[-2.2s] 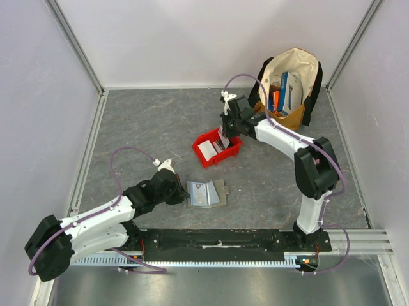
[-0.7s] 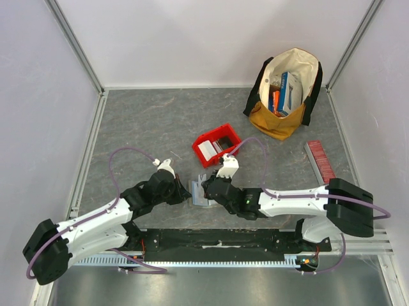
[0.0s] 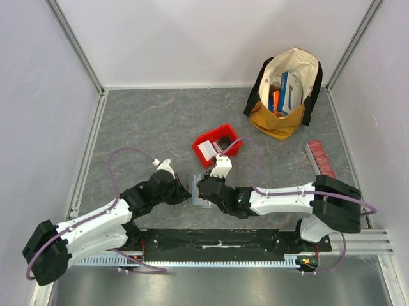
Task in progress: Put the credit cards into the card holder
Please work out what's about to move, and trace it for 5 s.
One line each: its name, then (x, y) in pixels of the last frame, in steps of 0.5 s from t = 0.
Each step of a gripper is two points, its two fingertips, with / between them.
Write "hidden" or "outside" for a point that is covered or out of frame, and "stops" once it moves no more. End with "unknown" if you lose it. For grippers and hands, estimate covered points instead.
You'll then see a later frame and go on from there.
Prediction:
white credit card: (199, 184) (197, 185) (201, 185) (205, 184) (209, 191) (213, 193) (212, 195) (208, 196) (204, 198) (201, 198) (199, 198)
robot's right gripper: (198, 183)/(198, 183) (197, 183)/(197, 183) (204, 184)/(204, 184) (205, 179)/(205, 179) (209, 189)/(209, 189) (211, 194)/(211, 194) (209, 194)/(209, 194) (206, 194)/(206, 194) (202, 192)/(209, 194) (206, 192)/(213, 193) (201, 195)/(204, 195)

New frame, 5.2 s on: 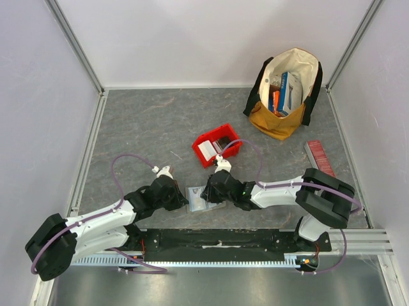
robot's right gripper: (201, 196)/(203, 196) (199, 196)/(201, 196) (201, 187)/(211, 186) (204, 170)/(222, 165) (205, 142)/(223, 139) (204, 143)/(220, 141) (201, 145)/(216, 144) (199, 146)/(213, 146) (200, 147)/(212, 146) (201, 147)/(212, 146) (204, 144)/(211, 144)

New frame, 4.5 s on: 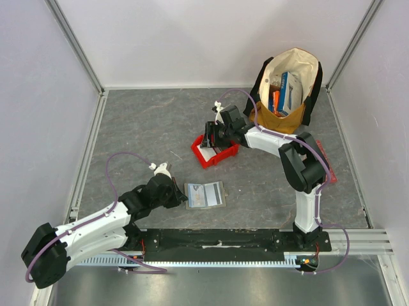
white credit card: (217, 147) (217, 147) (216, 147) (216, 147) (217, 147) (215, 148) (215, 148) (218, 140) (219, 145) (205, 168) (193, 185)
robot's right gripper: (202, 147)/(212, 146) (204, 144)/(210, 144) (209, 143)/(210, 143) (213, 142)/(213, 142) (217, 140)/(217, 140) (216, 144)/(216, 144) (216, 150)/(216, 150) (219, 144)/(219, 144) (223, 140)/(223, 140) (199, 183)/(199, 183) (194, 185)/(194, 185)

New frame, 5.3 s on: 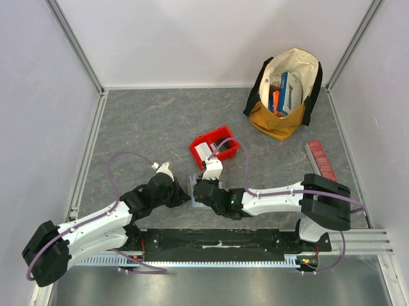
white credit card: (194, 184) (194, 184) (195, 187) (201, 181) (207, 187) (212, 193) (213, 194) (210, 195) (206, 196) (204, 197) (201, 198)
robot's right gripper: (195, 186)/(195, 186) (195, 187)/(195, 187) (200, 188)/(200, 188) (197, 185)/(197, 185) (211, 188)/(211, 188) (212, 197)/(212, 197) (209, 197)/(209, 197) (207, 197)/(207, 197) (202, 196)/(205, 197) (205, 192)/(214, 193) (200, 194)/(205, 194)

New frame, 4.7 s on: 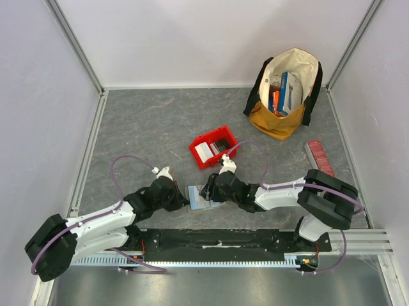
robot's right gripper: (200, 193)/(208, 193) (199, 196)/(203, 196) (200, 194)/(205, 194) (204, 183)/(212, 183) (210, 175)/(221, 174) (209, 152)/(222, 151) (202, 145)/(215, 144) (200, 144)/(212, 144) stops

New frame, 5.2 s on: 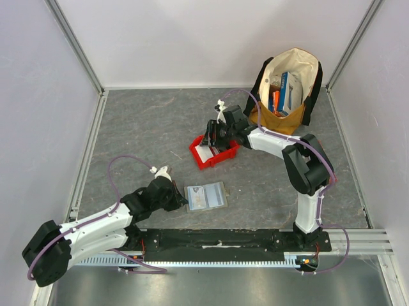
white credit card: (214, 149) (214, 149) (214, 149) (214, 149) (214, 149) (213, 149) (212, 149) (212, 147) (219, 137) (239, 158) (240, 172)
robot's right gripper: (202, 145)/(210, 145) (201, 144)/(213, 143) (201, 145)/(213, 145) (201, 150)/(212, 149) (202, 149)/(209, 149) (202, 148)/(208, 147) (204, 147)/(207, 146) (209, 142)/(209, 142) (219, 128)/(219, 128) (240, 158)/(240, 158) (241, 181)/(241, 181)

